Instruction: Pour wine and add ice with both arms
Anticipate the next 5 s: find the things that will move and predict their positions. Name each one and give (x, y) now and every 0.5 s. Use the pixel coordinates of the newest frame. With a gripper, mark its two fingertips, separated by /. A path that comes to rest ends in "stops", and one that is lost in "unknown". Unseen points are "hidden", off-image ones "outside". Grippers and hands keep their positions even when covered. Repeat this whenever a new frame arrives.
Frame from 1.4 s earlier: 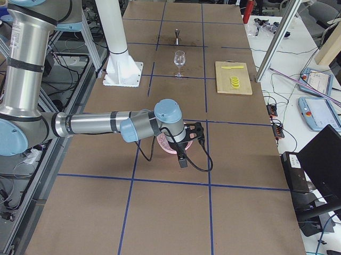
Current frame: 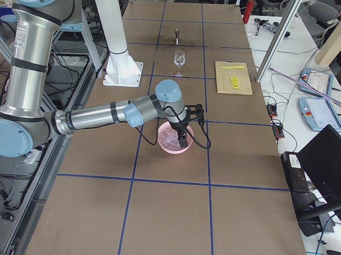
clear ice cube: (174, 140) (174, 140) (174, 140) (174, 140) (175, 138) (178, 128) (184, 105) (191, 82) (188, 67) (183, 57) (179, 50)
robot's right gripper: (184, 129)/(186, 146) (181, 118)/(182, 132) (174, 126)/(175, 138) (173, 132)/(174, 142) (173, 136)/(173, 142) (176, 133)/(176, 137) (184, 115)/(184, 118) (189, 84)/(189, 87) (184, 60)/(184, 63) (178, 52)/(178, 55) (177, 50)/(176, 53)

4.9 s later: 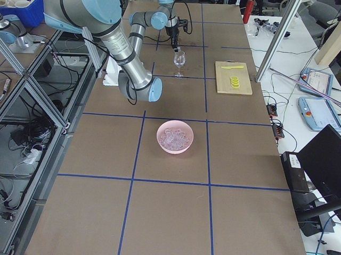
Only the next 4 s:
clear ice cube: (178, 49) (179, 54) (180, 58) stops
robot's right gripper: (177, 50)/(176, 53) (177, 52)/(177, 54) (177, 48)/(176, 55) (186, 54)/(187, 62) (197, 81)/(202, 91) (196, 126)/(203, 140) (179, 162)/(181, 180) (169, 170)/(168, 190) (166, 172)/(164, 192)

